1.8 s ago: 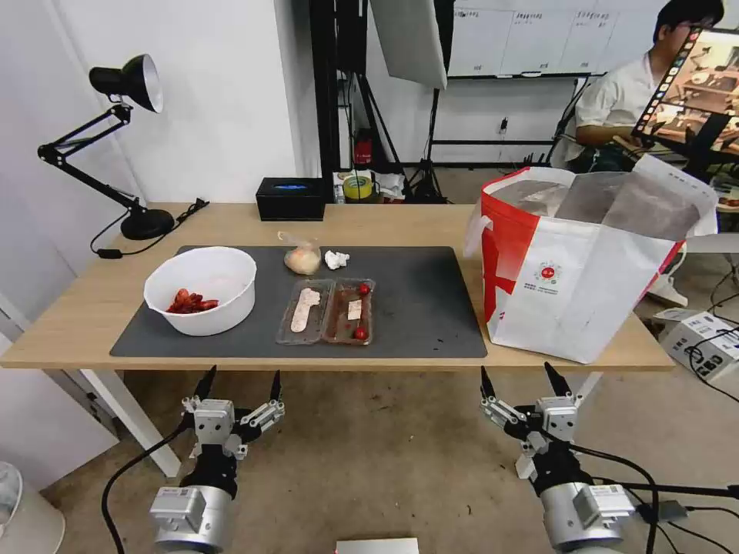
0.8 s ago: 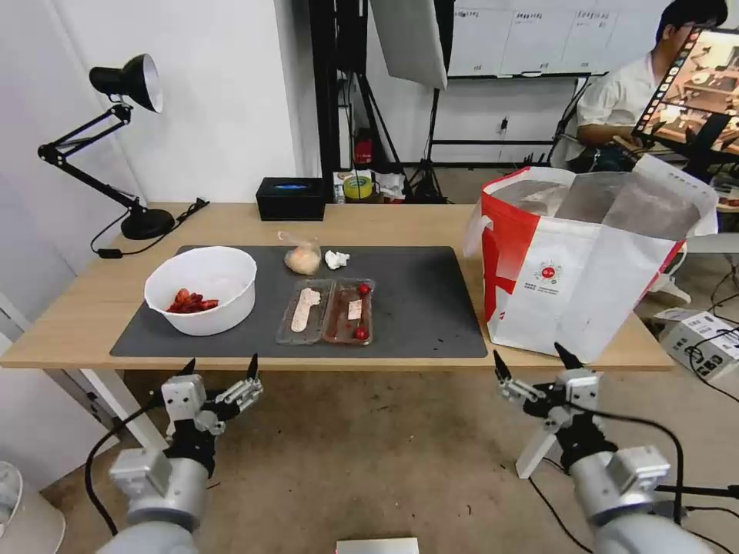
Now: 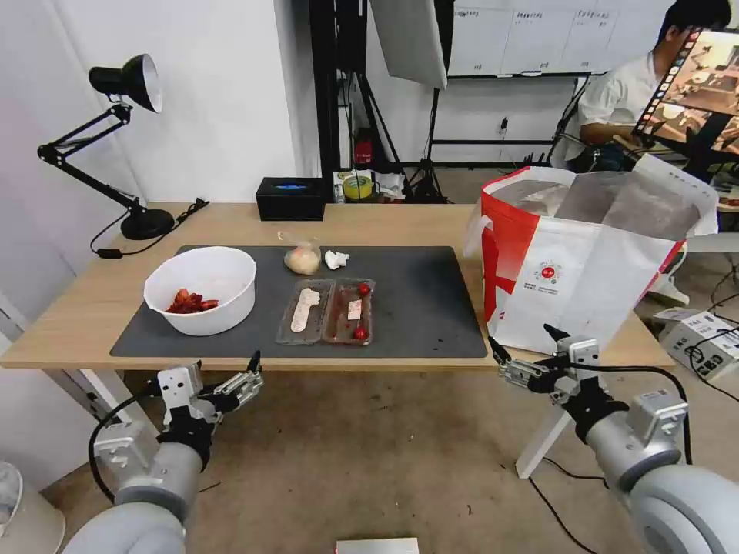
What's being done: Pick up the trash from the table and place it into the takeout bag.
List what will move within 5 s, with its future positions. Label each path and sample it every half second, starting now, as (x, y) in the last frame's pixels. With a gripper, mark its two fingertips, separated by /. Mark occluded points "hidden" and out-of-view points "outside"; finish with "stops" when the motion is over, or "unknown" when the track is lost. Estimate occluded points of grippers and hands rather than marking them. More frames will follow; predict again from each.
clear plastic clamshell container: (327, 312) (327, 312) (327, 312) (327, 312) (327, 312) (327, 311) (328, 309) (336, 304) (347, 302) (351, 308) (351, 308)
robot's left gripper: (201, 364)/(258, 353) (253, 364)/(293, 338) (296, 356)/(318, 319) (306, 351)/(328, 314) (305, 348)/(327, 312) (309, 344)/(330, 309) (305, 332)/(324, 296) (307, 314)/(325, 278) (338, 309)/(359, 275) (336, 293)/(376, 282) (334, 293)/(359, 308)
robot's right gripper: (547, 329)/(491, 341) (539, 332)/(484, 340) (538, 335)/(484, 344) (542, 335)/(487, 343) (545, 338)/(490, 345) (546, 339)/(491, 346) (546, 341)/(491, 347) (547, 341)/(492, 347) (556, 340)/(500, 345) (549, 337)/(496, 341) (526, 321)/(481, 318)

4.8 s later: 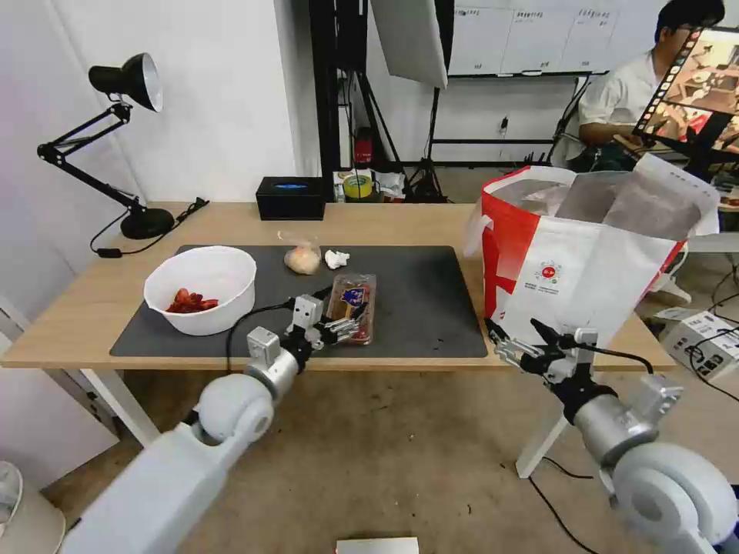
clear plastic clamshell container: (351, 308) (351, 308) (351, 308) (350, 308) (350, 308) (349, 308) (349, 308) (349, 308) (348, 309) (346, 309) (357, 279)
robot's left gripper: (330, 290)/(365, 305) (350, 304)/(361, 311) (352, 315)/(352, 315) (350, 319)/(350, 319) (349, 319)/(349, 319) (349, 319)/(349, 319) (349, 316)/(349, 316) (349, 316)/(350, 316) (346, 313)/(346, 313) (330, 313)/(330, 313) (285, 325)/(286, 325)
robot's right gripper: (533, 323)/(486, 321) (513, 318)/(471, 313) (480, 306)/(445, 297) (455, 289)/(425, 275) (412, 299)/(383, 282) (381, 305)/(349, 287) (369, 310)/(338, 290) (358, 311)/(327, 290) (354, 312)/(335, 300) (351, 305)/(350, 304) (361, 269)/(361, 268)

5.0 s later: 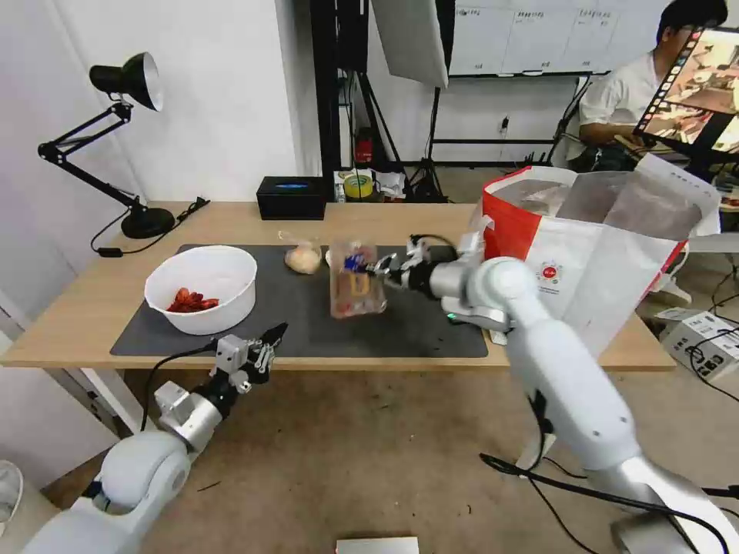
clear plastic clamshell container: (357, 279) (448, 157) (531, 158) (575, 165) (565, 185) (559, 216) hidden hidden hidden hidden hidden
robot's left gripper: (285, 325)/(286, 325) (268, 342)/(295, 352) (263, 347)/(308, 365) (263, 348)/(307, 366) (265, 351)/(309, 369) (262, 350)/(306, 368) (257, 345)/(302, 361) (234, 343)/(283, 357) (209, 362)/(259, 372) (199, 372)/(250, 383) (203, 372)/(254, 382)
robot's right gripper: (361, 269)/(361, 268) (473, 148)/(473, 148) (604, 132)/(603, 132) (580, 162)/(580, 161) (572, 189)/(570, 186) (577, 196)/(563, 172) (557, 154)/(515, 136) (522, 209)/(467, 227) (536, 306)/(482, 319) (531, 357)/(479, 365) (518, 364)/(467, 372)

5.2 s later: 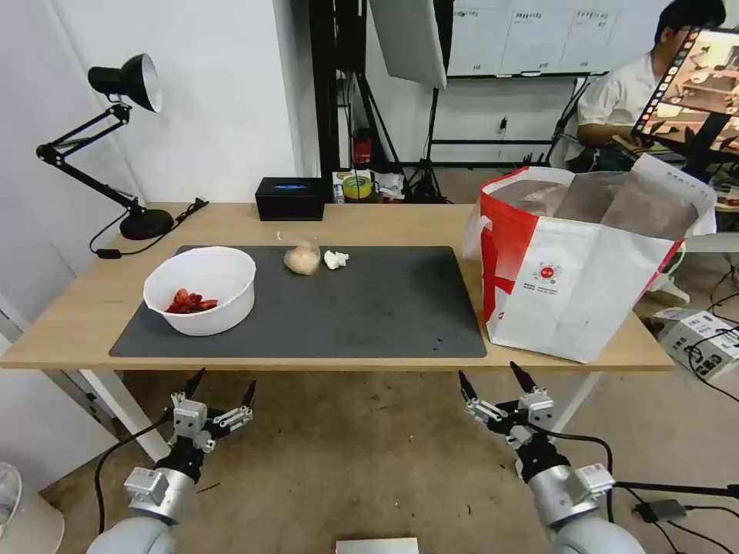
robot's right gripper: (509, 365)/(459, 374) (447, 311)/(401, 327) (392, 257)/(350, 270) (361, 236)/(322, 246) (349, 236)/(313, 246) (350, 247)/(315, 258) (362, 252)/(328, 262) (356, 248)/(323, 260) (359, 248)/(326, 261) (358, 251)/(327, 264) (349, 258)/(333, 264)

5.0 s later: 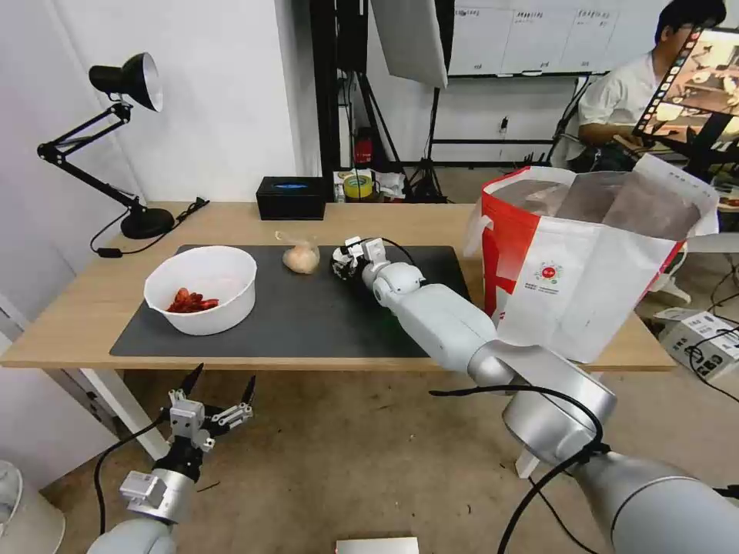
crumpled white tissue: (341, 256) (343, 255) (419, 204) (494, 153) (563, 146) (583, 161) hidden hidden hidden hidden hidden
robot's left gripper: (203, 366)/(254, 377) (202, 366)/(254, 376) (207, 360)/(259, 372) (213, 360)/(265, 372) (221, 361)/(273, 373) (222, 362)/(274, 375) (221, 360)/(273, 373) (219, 359)/(271, 372) (212, 357)/(265, 369) (207, 362)/(261, 374) (206, 367)/(259, 379)
robot's right gripper: (349, 258)/(333, 264) (343, 260)/(343, 260) (368, 221)/(368, 221) (476, 164)/(475, 164) (567, 154)/(567, 154) (589, 165)/(578, 164) (591, 173)/(547, 172) (589, 171)/(529, 171) (513, 188)/(460, 194) (493, 273)/(443, 287) (503, 340)/(452, 349)

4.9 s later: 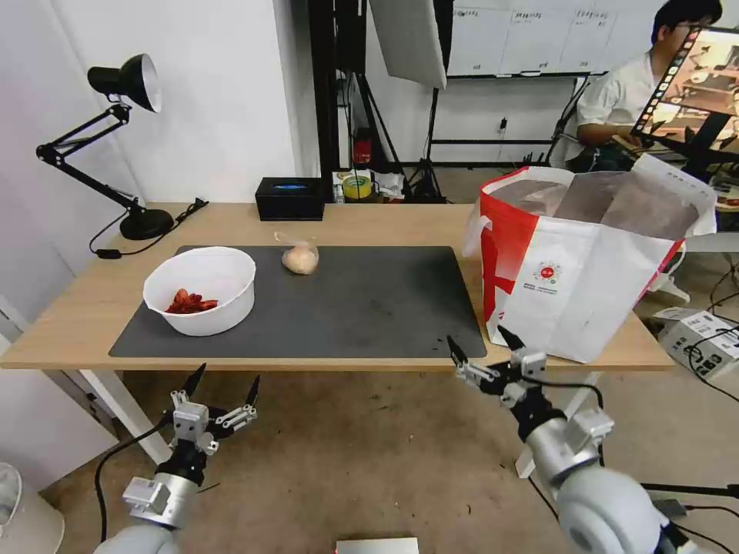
robot's left gripper: (205, 367)/(259, 378) (206, 371)/(259, 383) (205, 372)/(258, 383) (199, 370)/(253, 381) (189, 373)/(245, 384) (185, 376)/(241, 386) (181, 377)/(238, 388) (185, 378)/(242, 389) (189, 377)/(245, 388) stops
robot's right gripper: (500, 331)/(450, 342) (505, 365)/(455, 373) (500, 368)/(451, 377) (455, 317)/(409, 331) (380, 249)/(338, 264) (335, 228)/(296, 241) (321, 225)/(282, 236) (325, 238)/(290, 251) (326, 251)/(293, 267) stops

